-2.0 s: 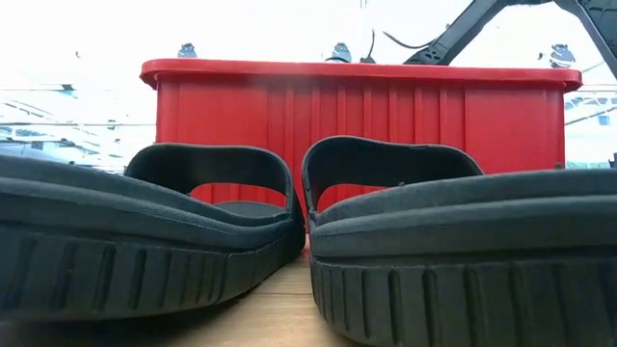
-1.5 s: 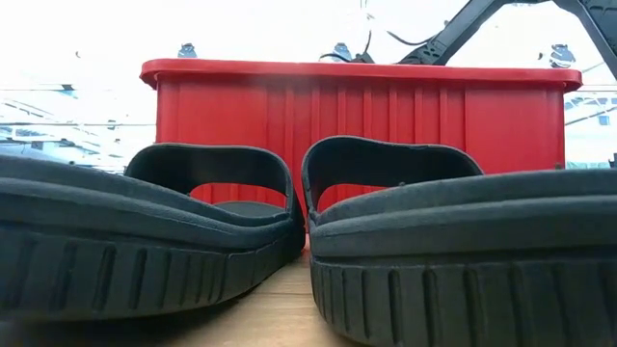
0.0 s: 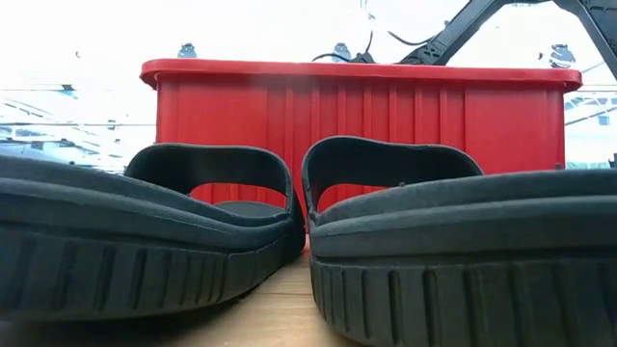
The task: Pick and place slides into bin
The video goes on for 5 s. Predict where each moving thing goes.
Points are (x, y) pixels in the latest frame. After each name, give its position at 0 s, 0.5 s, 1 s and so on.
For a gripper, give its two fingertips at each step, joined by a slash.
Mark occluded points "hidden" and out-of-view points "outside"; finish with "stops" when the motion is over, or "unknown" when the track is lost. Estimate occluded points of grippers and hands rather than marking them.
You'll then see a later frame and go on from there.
black slide sandal: (149, 231) (149, 231) (149, 231) (149, 231) (149, 231) (150, 227) (149, 203) (146, 171) (144, 140) (215, 73) (311, 2)
left gripper: outside outside outside outside (148, 94)/(171, 106) (161, 133)/(180, 133) (176, 147)/(191, 141) (184, 145)/(197, 139) (192, 143)/(204, 137) outside outside
right gripper: (351, 172)/(364, 173) (346, 138)/(357, 140) (335, 106)/(345, 108) outside outside outside outside outside outside outside outside

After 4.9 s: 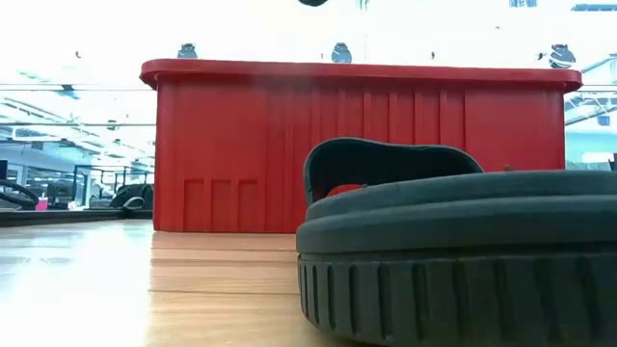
black slide sandal: (312, 1) (305, 5) (295, 15) (292, 44) (342, 64) (371, 87) hidden hidden hidden hidden hidden
left gripper: outside outside outside (283, 46)/(293, 43) (335, 73)/(345, 69) (345, 99)/(355, 95) (343, 122)/(353, 119) (342, 146)/(351, 142) (340, 152)/(349, 148) (332, 156)/(348, 152) (332, 152)/(352, 148)
right gripper: outside outside outside (411, 33)/(415, 35) (416, 42)/(420, 44) (420, 48)/(424, 50) stops

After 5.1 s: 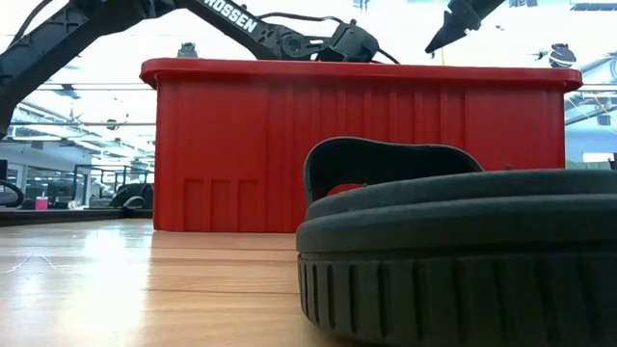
left gripper: (333, 151)/(353, 147) (329, 150)/(349, 146) (326, 149)/(346, 145) (328, 155)/(346, 151) (333, 166)/(350, 162) (329, 153)/(347, 148) (324, 133)/(341, 129) (343, 100)/(358, 97) (306, 42)/(316, 40) stops
right gripper: (424, 51)/(428, 53) (424, 51)/(428, 53) (424, 50)/(428, 52) (424, 50)/(428, 52) (423, 49)/(427, 51) (425, 52)/(429, 54) (428, 55)/(432, 57) (417, 70)/(422, 72) (406, 100)/(414, 102) (413, 127)/(422, 129) (417, 147)/(427, 148)

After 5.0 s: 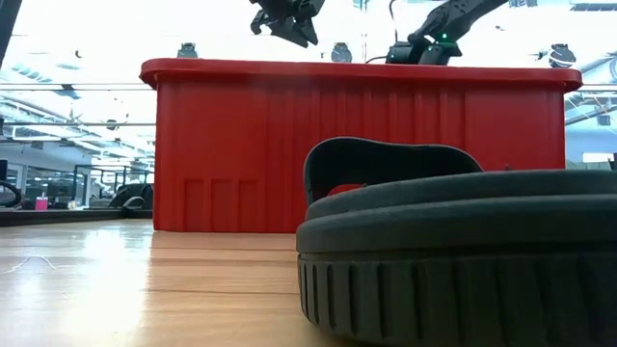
left gripper: (306, 47)/(316, 44) (306, 47)/(317, 44) (307, 47)/(317, 44) (307, 48)/(317, 45) (307, 48)/(317, 45) (307, 48)/(317, 45) (307, 48)/(317, 45) (315, 56)/(326, 52) stops
right gripper: (417, 147)/(427, 148) (425, 156)/(434, 158) (434, 164)/(443, 166) (437, 156)/(447, 158) (442, 130)/(451, 132) (447, 94)/(455, 96) (444, 69)/(452, 72) (453, 99)/(462, 101) (420, 120)/(430, 121) (401, 138)/(411, 140) (399, 146)/(409, 147)

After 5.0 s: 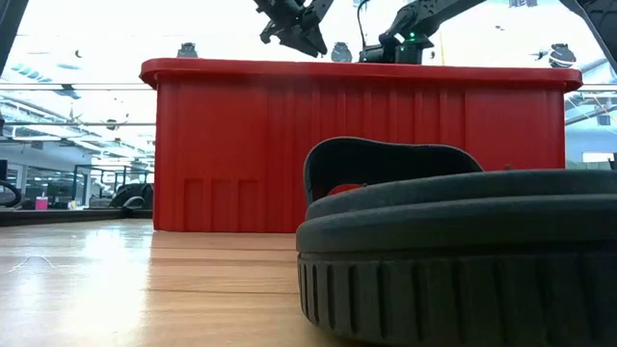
black slide sandal: (457, 245) (457, 245) (457, 245) (457, 245) (457, 245) (457, 245) (457, 245) (457, 245) (433, 233) (371, 204) (396, 138)
left gripper: (315, 57)/(326, 53) (315, 57)/(326, 53) (314, 55)/(324, 51) (314, 37)/(323, 34) (316, 10)/(325, 5) outside outside (338, 121)/(350, 115) (332, 154)/(345, 147) (332, 154)/(344, 147) (367, 131)/(379, 124)
right gripper: (399, 146)/(409, 147) (392, 145)/(402, 147) (391, 104)/(399, 106) (403, 57)/(407, 59) outside outside outside outside outside outside outside

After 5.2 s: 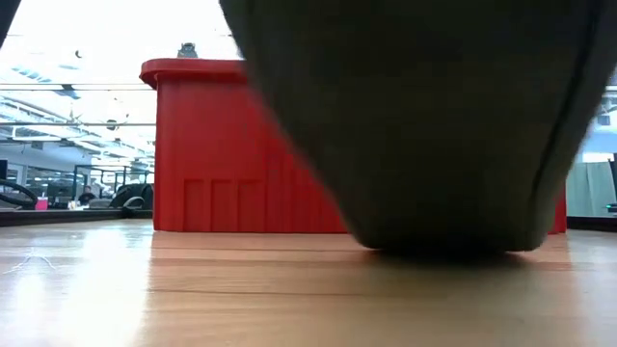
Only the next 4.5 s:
black slide sandal: (429, 101) (469, 39) (435, 13) (358, 5) (366, 46) hidden hidden hidden hidden hidden
left gripper: (390, 116)/(402, 109) (424, 5)/(436, 1) outside outside (338, 74)/(349, 70) (339, 131)/(350, 128) (335, 160)/(347, 157) (330, 162)/(350, 159) (328, 153)/(352, 150) (332, 127)/(354, 123)

